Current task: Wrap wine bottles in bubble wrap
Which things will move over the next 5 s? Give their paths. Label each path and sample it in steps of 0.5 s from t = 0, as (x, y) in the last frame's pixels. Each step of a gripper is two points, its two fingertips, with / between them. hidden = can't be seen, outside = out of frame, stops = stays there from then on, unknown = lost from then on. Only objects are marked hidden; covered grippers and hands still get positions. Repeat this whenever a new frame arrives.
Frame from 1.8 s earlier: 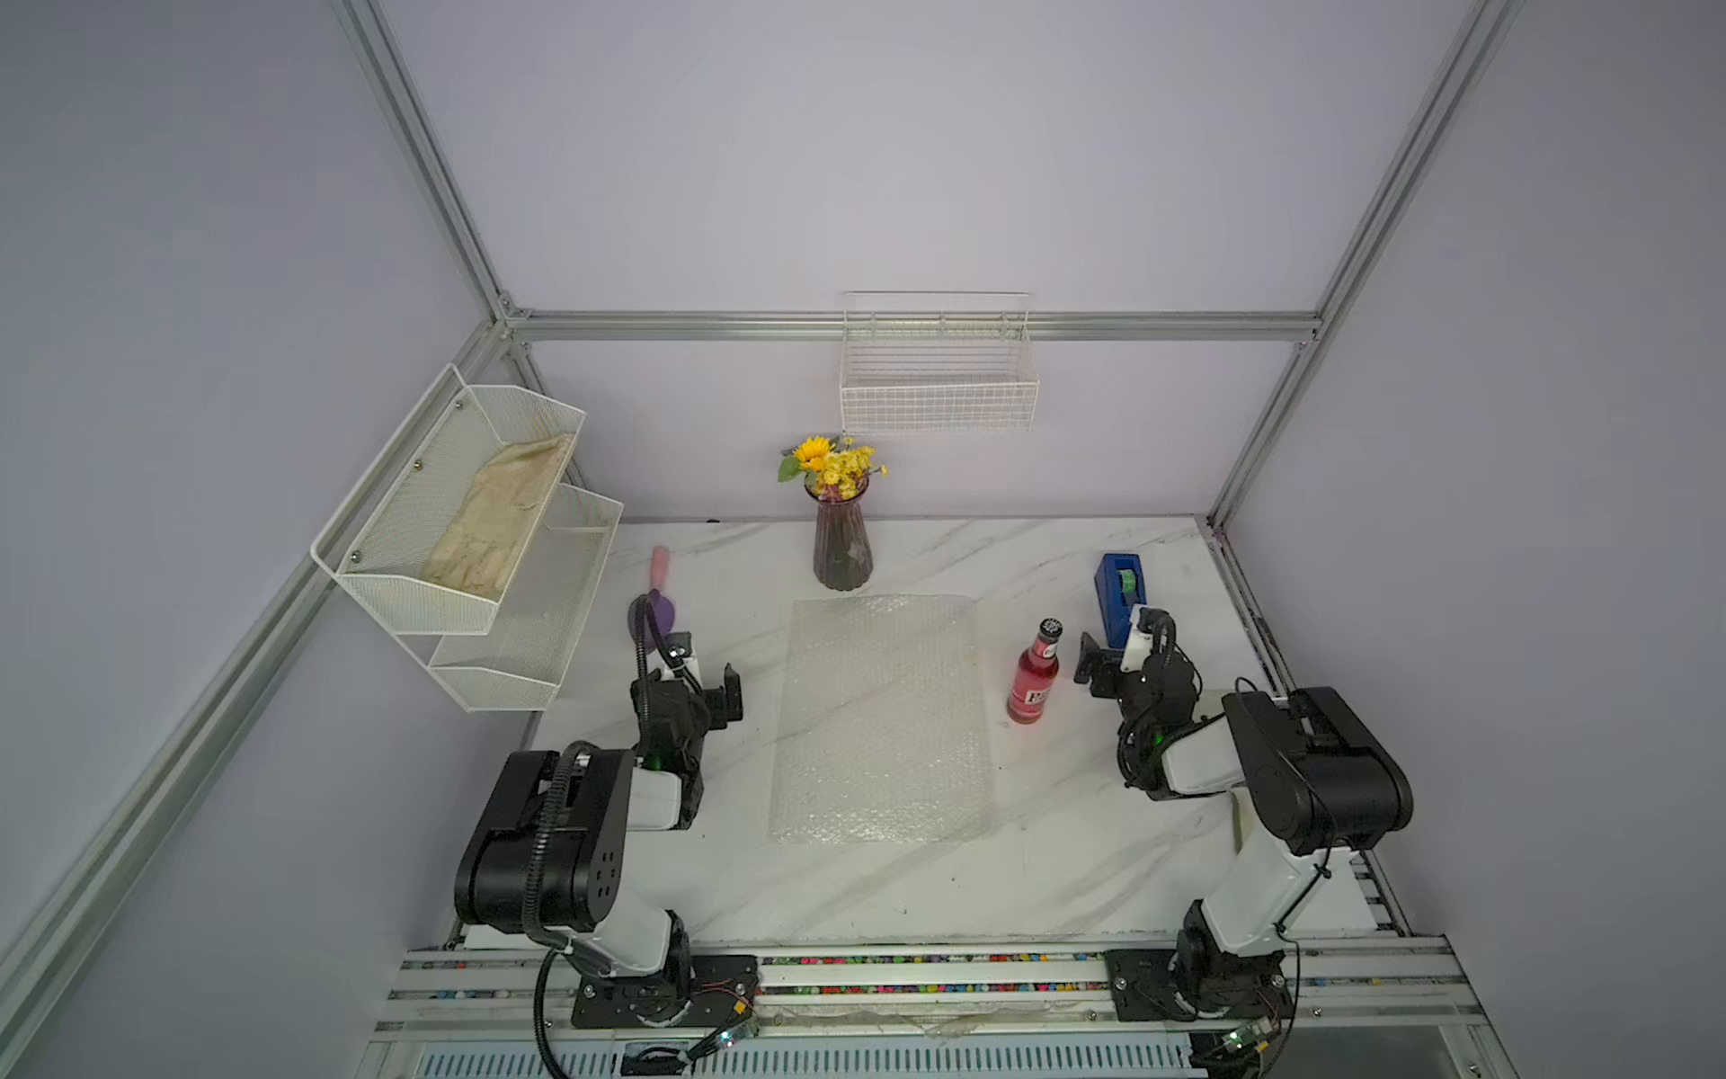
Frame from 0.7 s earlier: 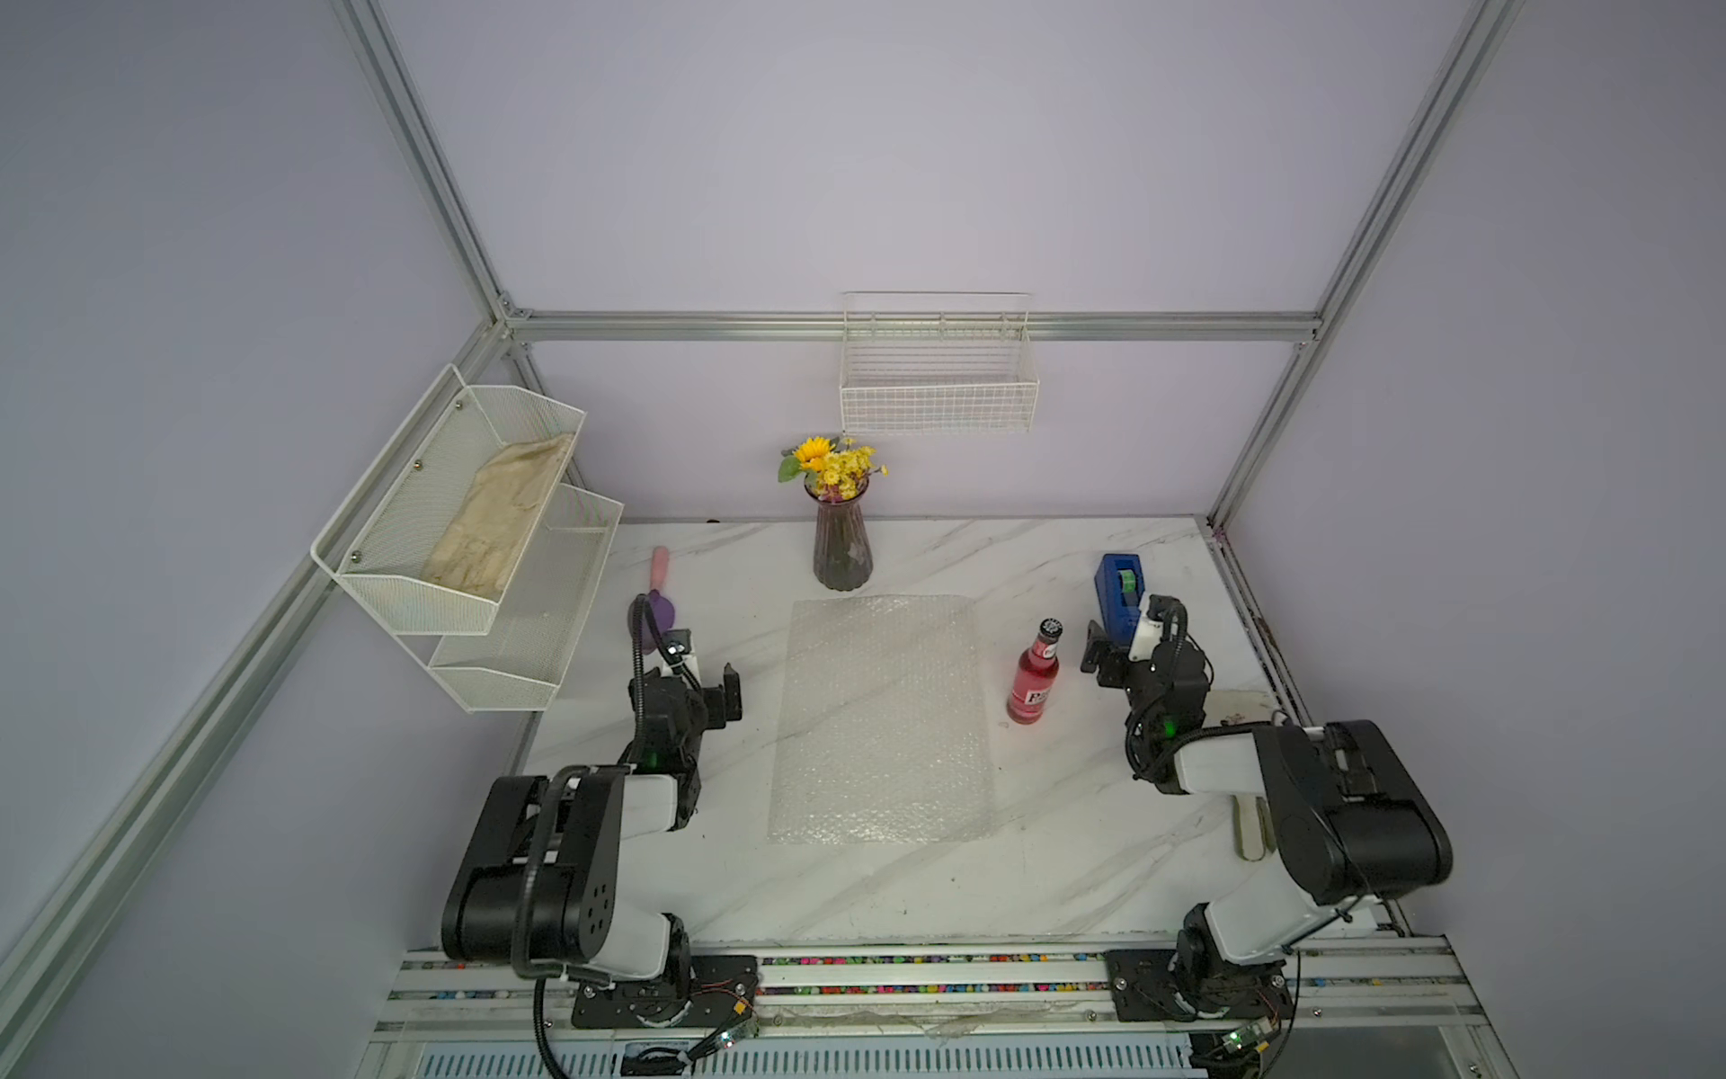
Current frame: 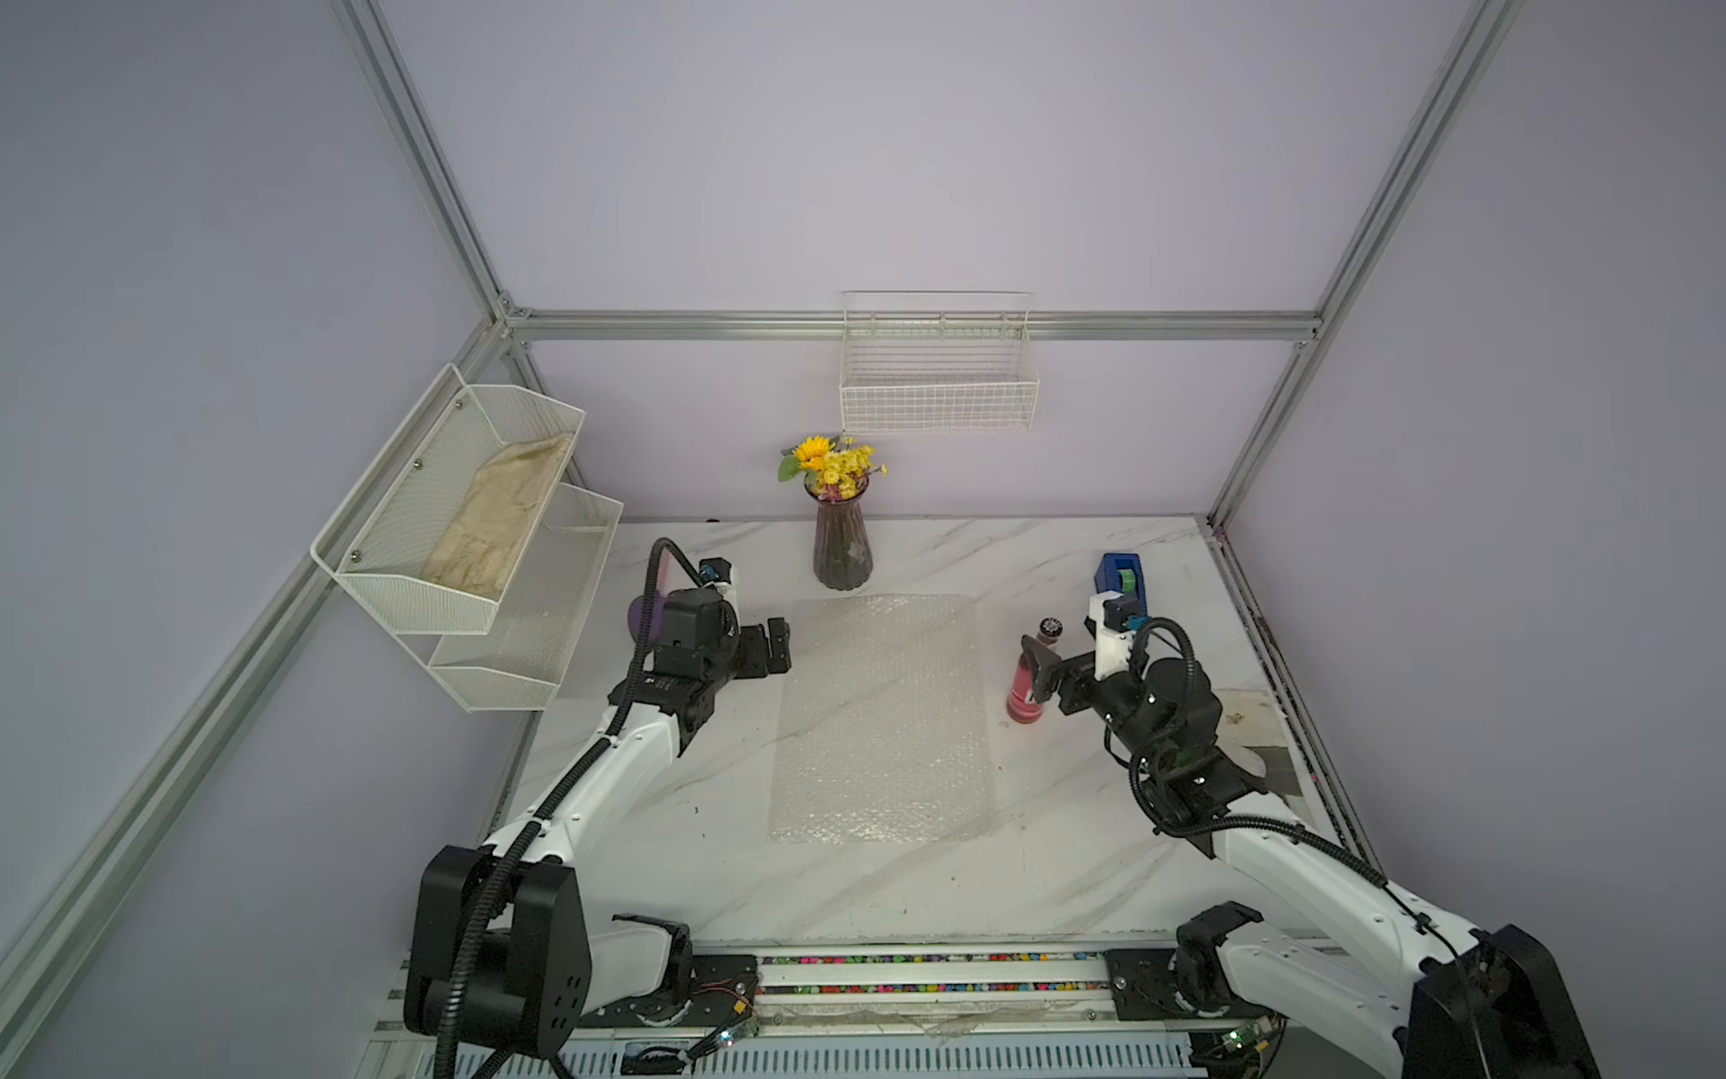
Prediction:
red wine bottle: (1033, 672) (1033, 672) (1033, 672) (1033, 672) (1033, 672) (1033, 672) (1018, 665) (1023, 695) (1032, 721) (1026, 734) (1005, 757)
clear bubble wrap sheet: (882, 718) (882, 718) (882, 718) (882, 718) (882, 718) (882, 718) (882, 718) (904, 705) (918, 699) stops
robot's left gripper: (721, 633)/(786, 629) (721, 641)/(786, 634) (719, 643)/(784, 636) (718, 642)/(783, 636) (717, 643)/(783, 636) (719, 645)/(784, 638) (786, 719)/(820, 709) (843, 758)/(845, 757) (869, 749)/(870, 748) (872, 717)/(877, 716) (851, 751)/(853, 750)
robot's right gripper: (1025, 638)/(1086, 619) (1007, 666)/(1067, 651) (1012, 656)/(1062, 646) (1021, 649)/(1059, 640) (1025, 642)/(1060, 634) (1026, 637)/(1049, 631) (1003, 617)/(1023, 604) (1010, 669)/(1026, 653) (1010, 696)/(1024, 679) (1013, 710)/(1027, 693) (960, 718)/(971, 698)

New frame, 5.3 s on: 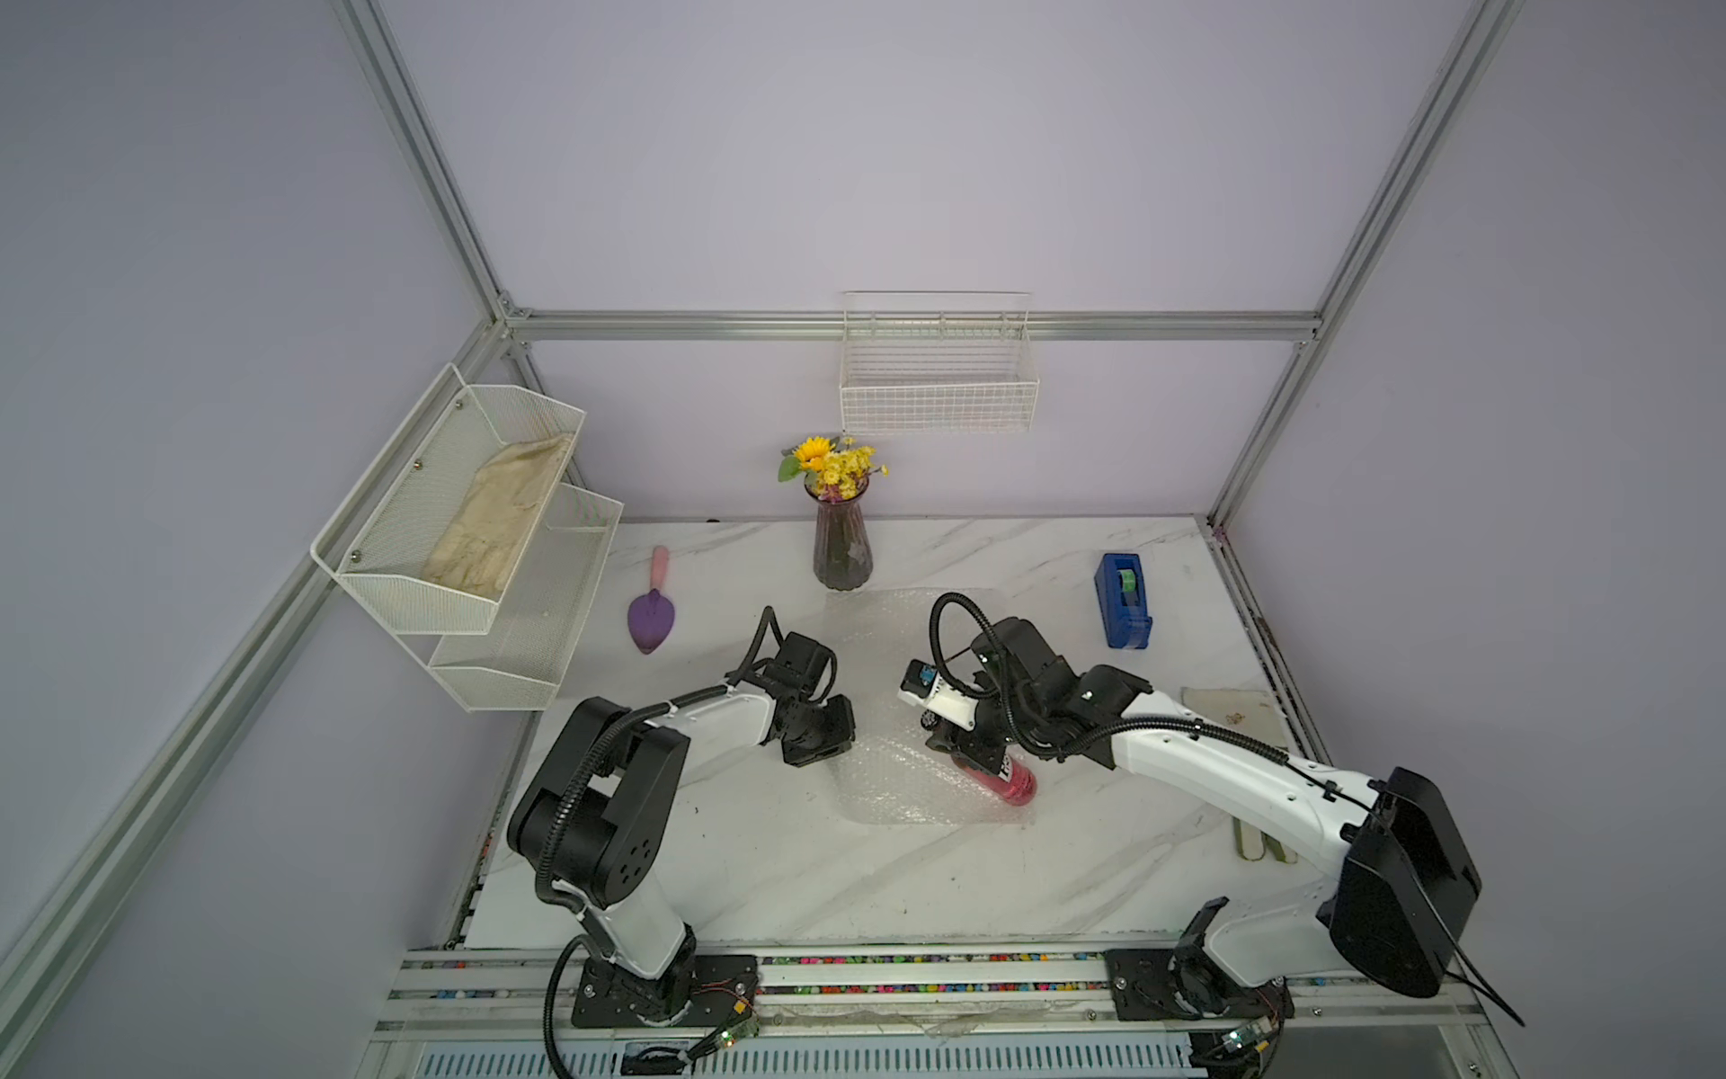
red wine bottle: (984, 769) (959, 793) (949, 807) (944, 812) (944, 810) (944, 808) (944, 807) (944, 807) (944, 801) (941, 793) (935, 781)
robot's left gripper: (846, 746)/(847, 746) (847, 745)/(852, 743) (791, 759)/(832, 744) (744, 724)/(806, 707) (780, 649)/(848, 676) (916, 746)/(937, 825) (950, 781)/(950, 857) (946, 785)/(940, 858) (941, 764)/(943, 825) (938, 779)/(940, 817) (933, 769)/(940, 794)
robot's right gripper: (929, 744)/(936, 721) (888, 790)/(890, 766) (875, 823)/(874, 798) (866, 840)/(867, 785) (981, 636)/(1031, 592) (1070, 608)/(1124, 617) (1065, 611)/(1117, 620) (1062, 609)/(1115, 617) (1063, 609)/(1116, 614) (1059, 619)/(1114, 592) (1028, 722)/(1059, 642)

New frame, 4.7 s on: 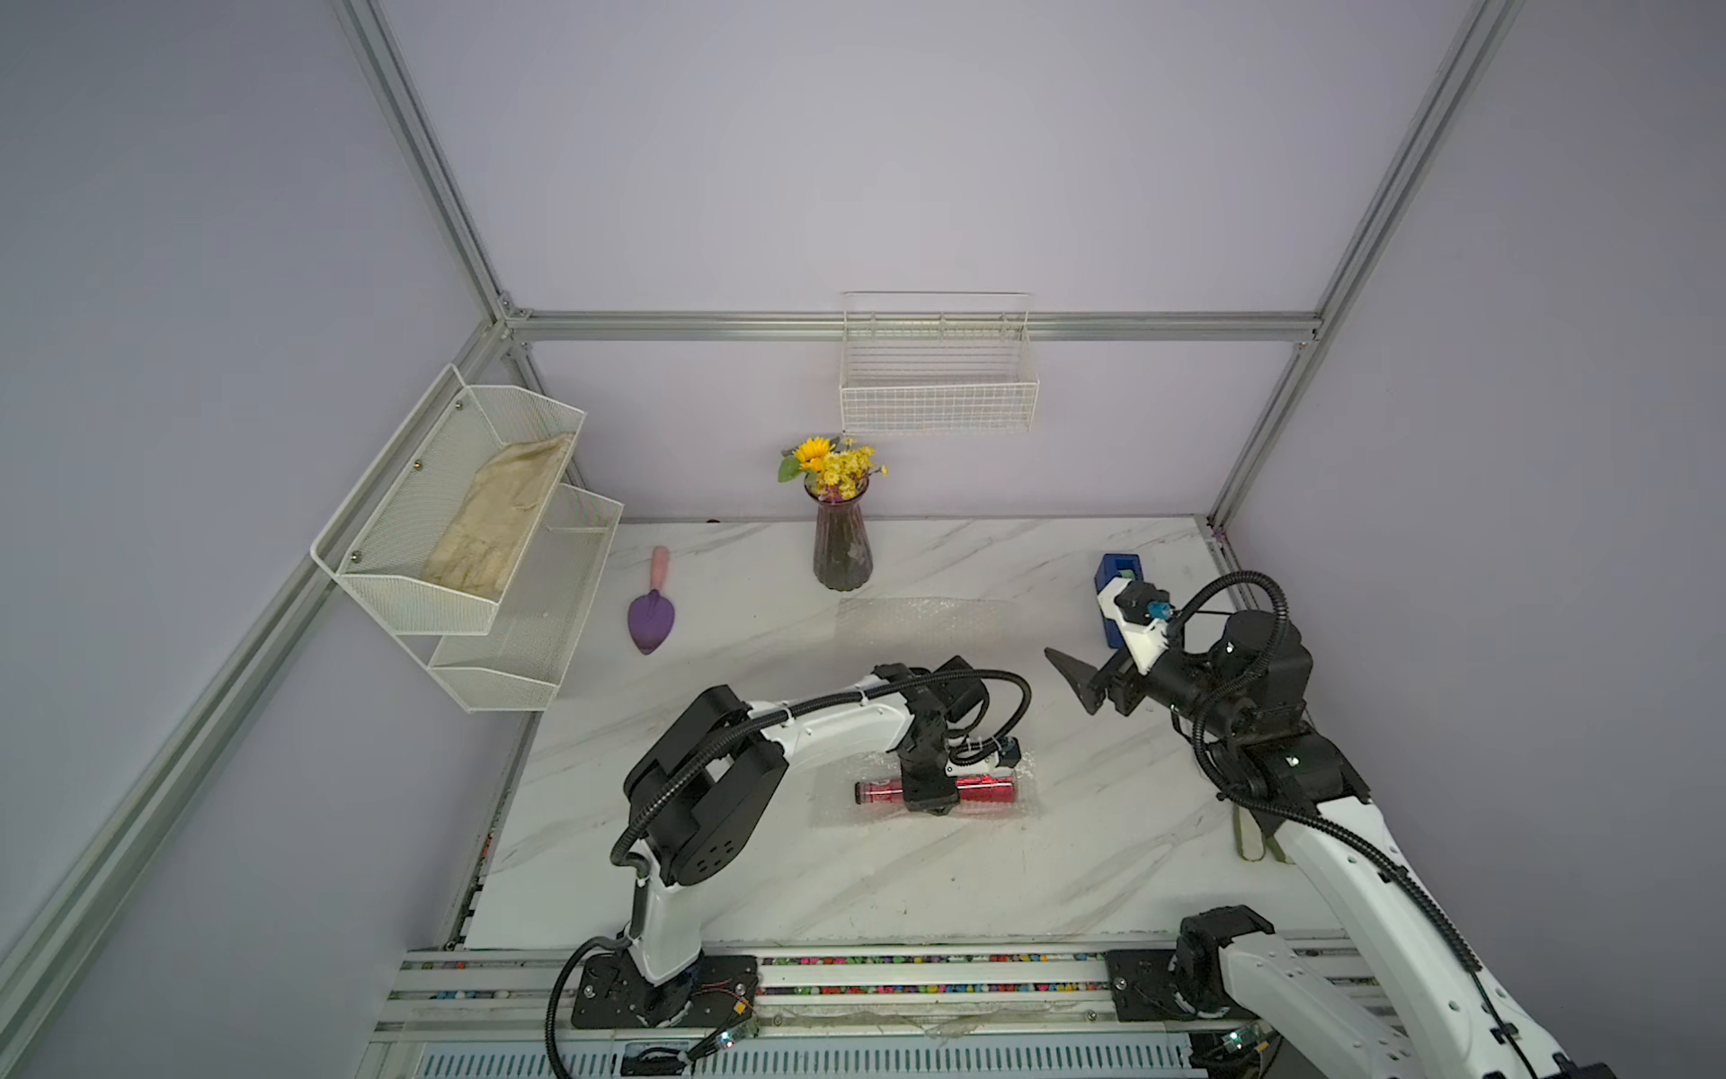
red wine bottle: (938, 790) (932, 773) (928, 761) stops
robot's left gripper: (937, 774)/(941, 809) (927, 764)/(936, 784) (926, 764)/(936, 778) (926, 763)/(935, 777) (924, 756)/(933, 772) (889, 679)/(911, 729) (866, 687)/(883, 761) (932, 726)/(926, 782) (933, 724)/(928, 769) (947, 739)/(940, 774) (939, 743)/(939, 778)
robot's right gripper: (1047, 650)/(1099, 595) (1010, 787)/(1021, 702) (976, 825)/(968, 752) (967, 789)/(962, 724) (963, 768)/(959, 725) (961, 766)/(958, 729) (960, 769)/(959, 733) (962, 777)/(961, 743) (968, 778)/(968, 745) (973, 774)/(982, 724) (1018, 674)/(1061, 611)

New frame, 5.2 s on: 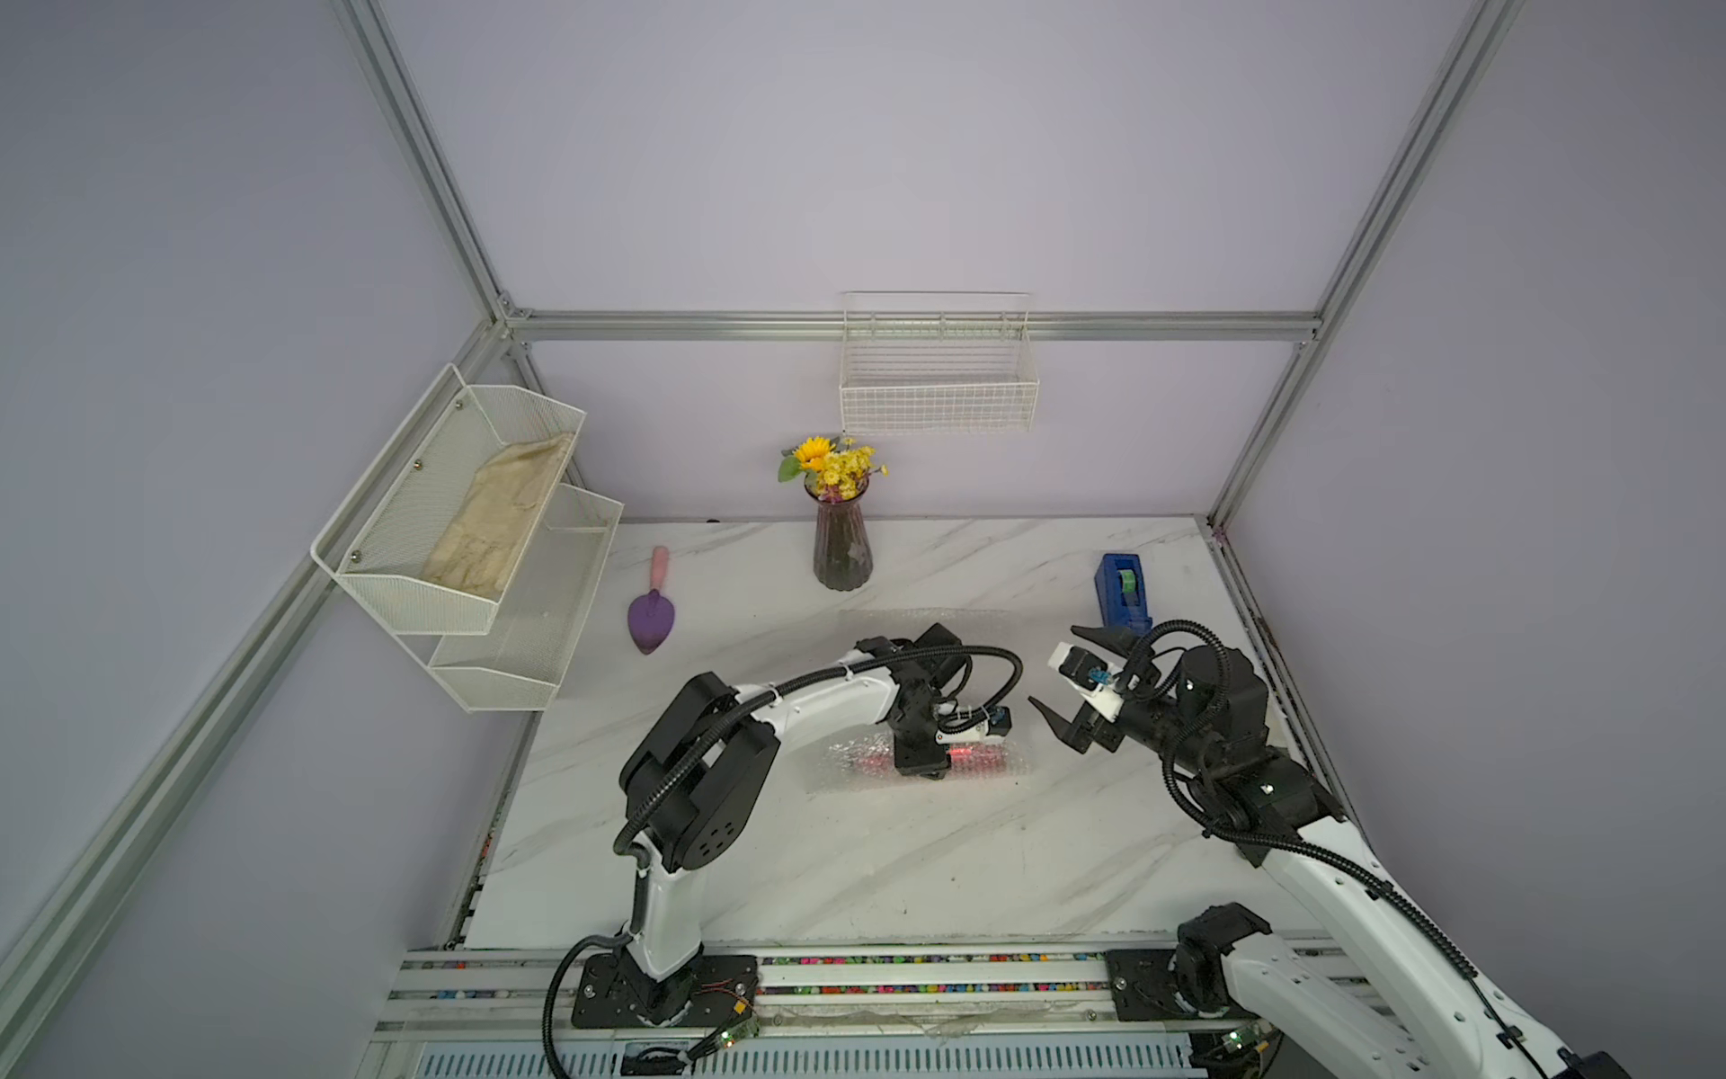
robot's left gripper: (934, 745)/(936, 778) (934, 750)/(940, 773) (935, 755)/(942, 778) (943, 764)/(951, 798) (942, 756)/(950, 788) (945, 753)/(952, 781) (946, 742)/(952, 773) (954, 742)/(958, 760) (957, 741)/(962, 757) (958, 740)/(962, 756) (933, 694)/(944, 733)
robot's right gripper: (1031, 697)/(1073, 630) (1043, 777)/(1059, 705) (994, 820)/(990, 750) (988, 815)/(990, 744) (987, 829)/(986, 760) (1003, 758)/(1032, 695) (1037, 717)/(1058, 683) (1006, 786)/(1018, 720) (982, 815)/(984, 746) (970, 796)/(971, 735) (967, 773)/(967, 733)

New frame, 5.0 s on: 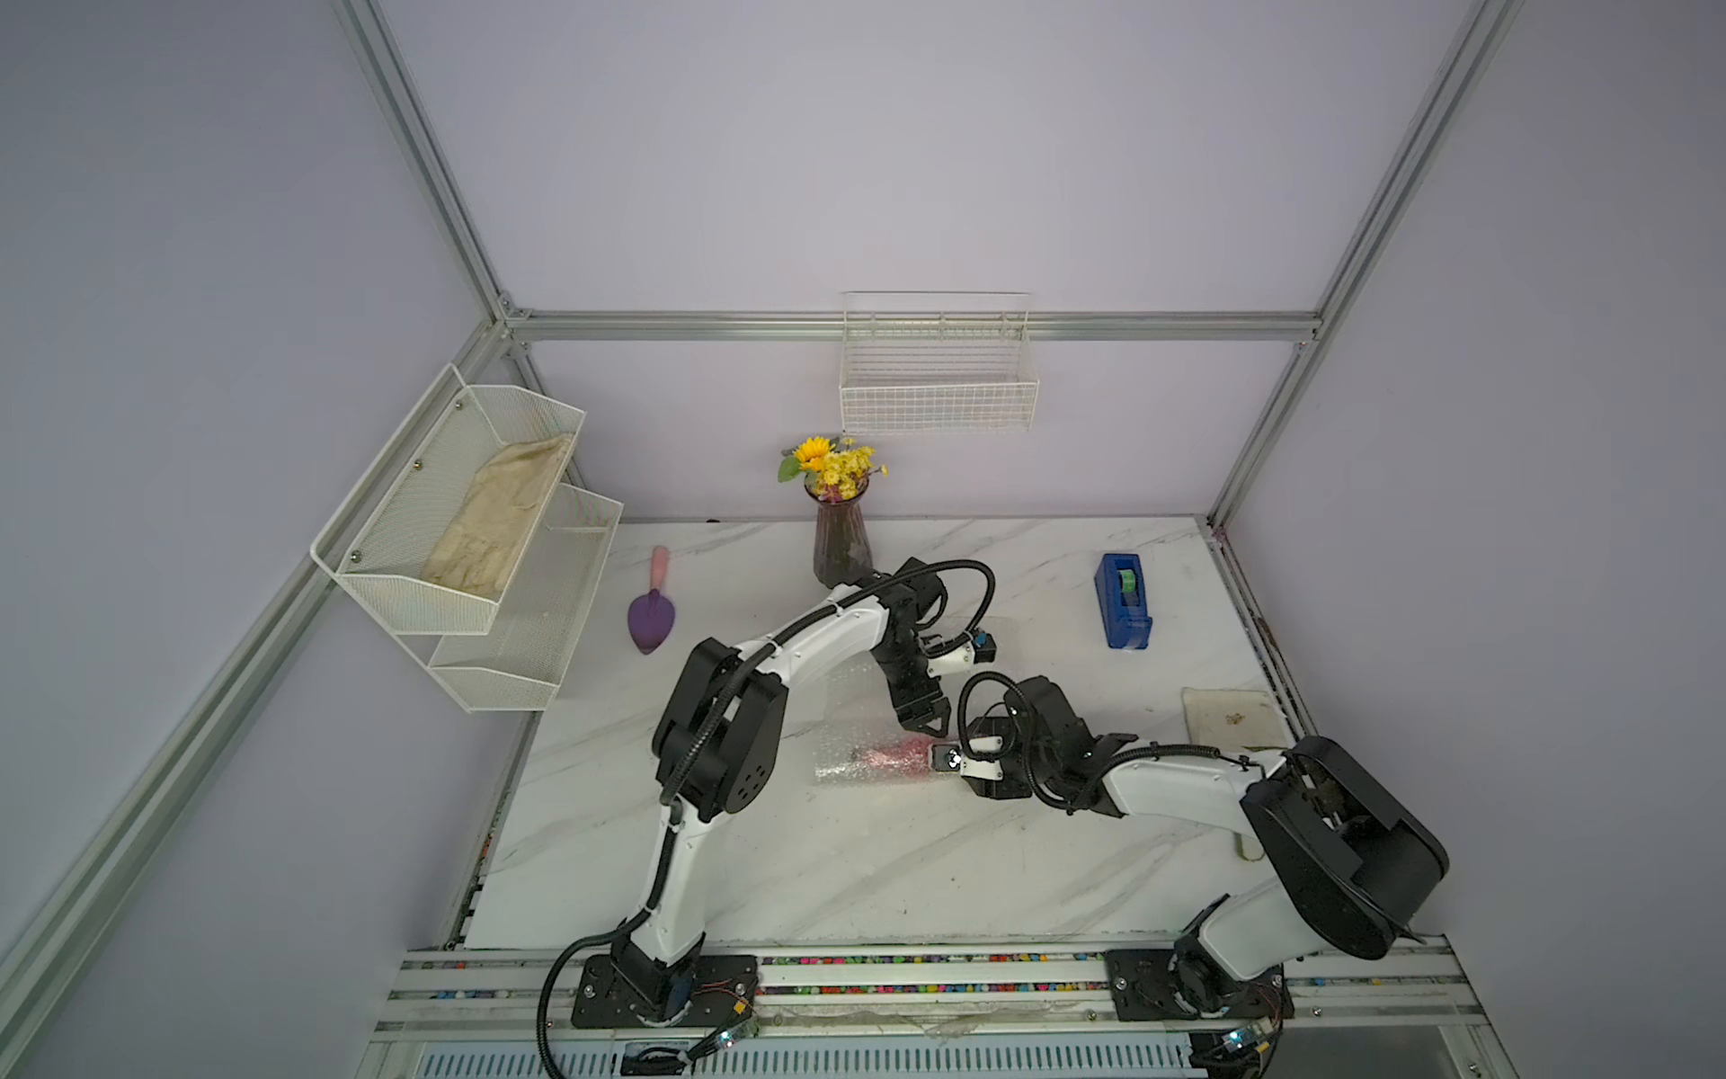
red wine bottle: (928, 758) (922, 750) (930, 742) (936, 742) (941, 742) (942, 734) (931, 739) (923, 754) (920, 743) (917, 732) (919, 721)
clear bubble wrap sheet: (917, 750) (917, 731) (925, 693) (930, 705) (936, 717) (934, 715) (927, 711) (923, 735) (920, 726) (920, 703) (922, 694)
robot's left gripper: (933, 694)/(944, 733) (869, 653)/(888, 719) (928, 731)/(919, 787) (944, 725)/(940, 755) (952, 724)/(950, 757) (948, 720)/(950, 746) (940, 734)/(945, 752) (937, 743)/(942, 759) (891, 670)/(910, 721) (885, 724)/(887, 792) (919, 712)/(917, 746)
robot's right gripper: (967, 773)/(967, 733) (966, 766)/(966, 730) (966, 767)/(965, 735) (969, 762)/(975, 721) (1016, 660)/(1054, 600) (1040, 731)/(1070, 660) (988, 797)/(989, 728) (975, 773)/(973, 723) (971, 760)/(969, 723) stops

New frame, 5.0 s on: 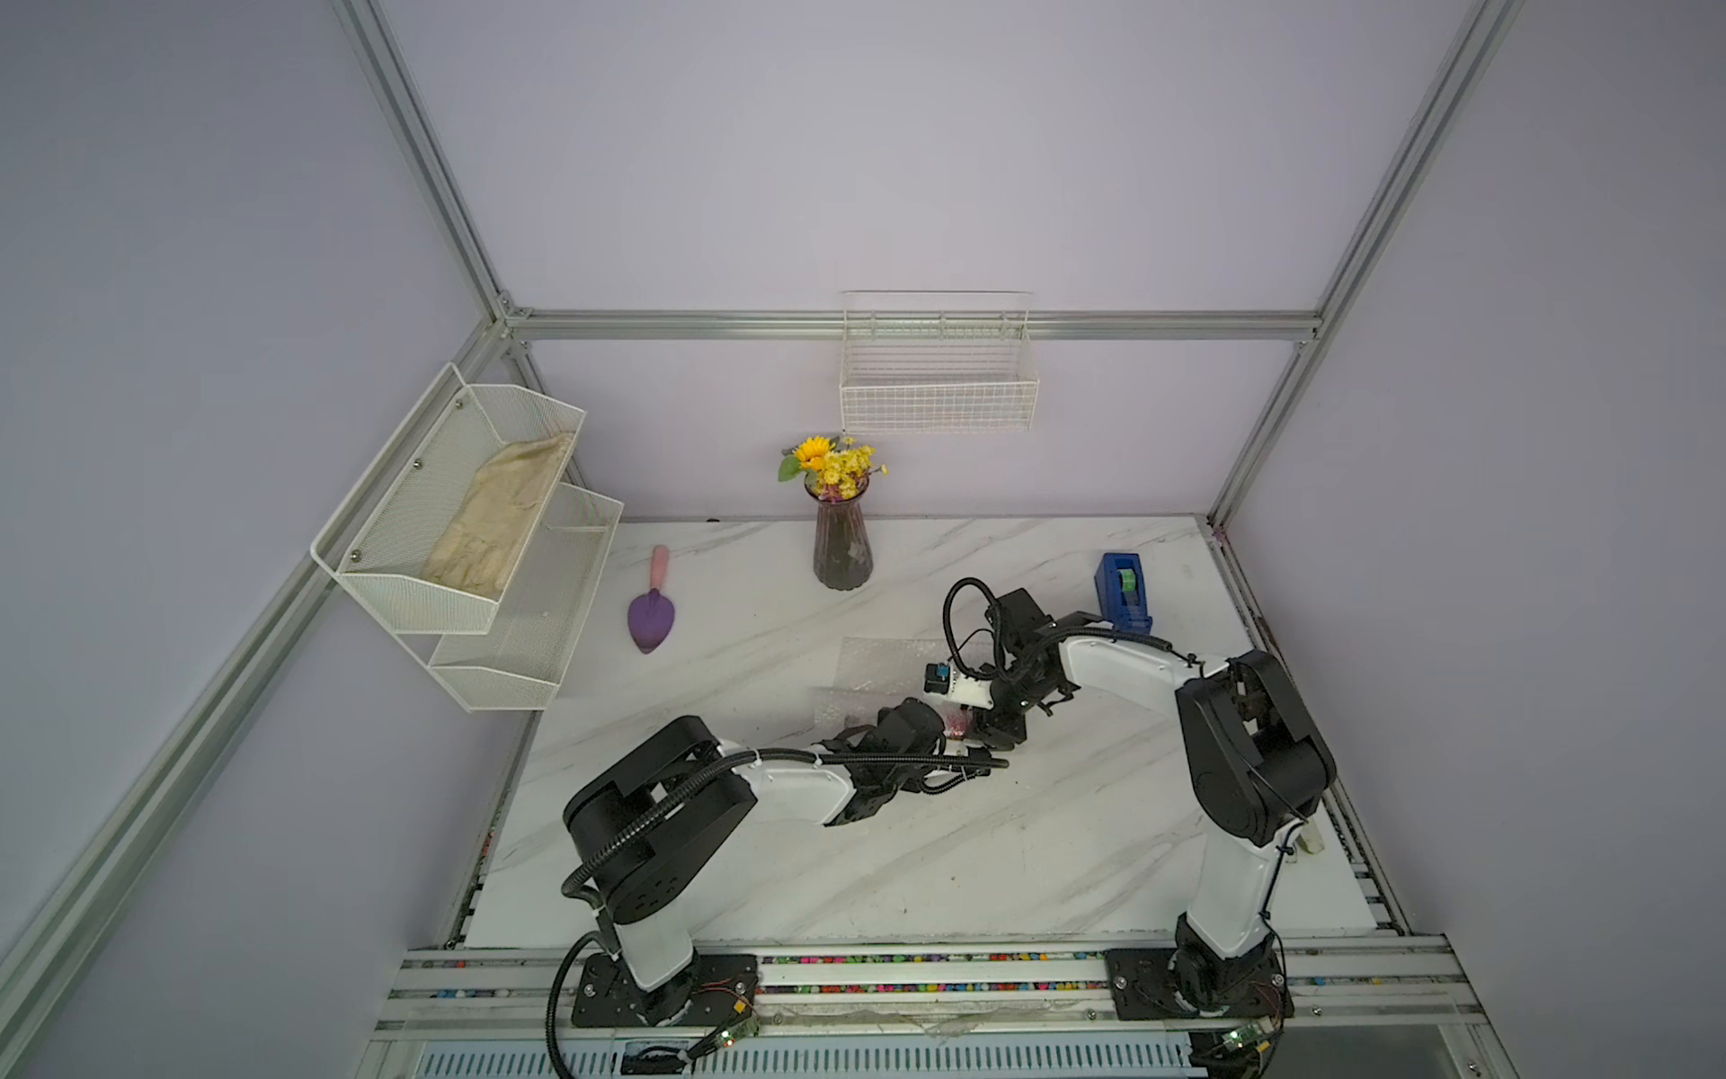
robot's left gripper: (919, 713)/(917, 743) (929, 708)/(929, 723) (938, 694)/(940, 713) (939, 687)/(942, 704) (938, 687)/(942, 702) (926, 687)/(933, 711) (854, 645)/(875, 695) (910, 700)/(908, 761) (934, 706)/(929, 740) stops
robot's right gripper: (963, 754)/(962, 723) (984, 691)/(1004, 635) (1040, 702)/(1077, 636) (989, 770)/(999, 698) (970, 745)/(975, 681) (967, 722)/(967, 686) (968, 744)/(967, 708) (964, 756)/(963, 726) (964, 757)/(964, 728) (984, 722)/(998, 670) (1045, 685)/(1086, 622)

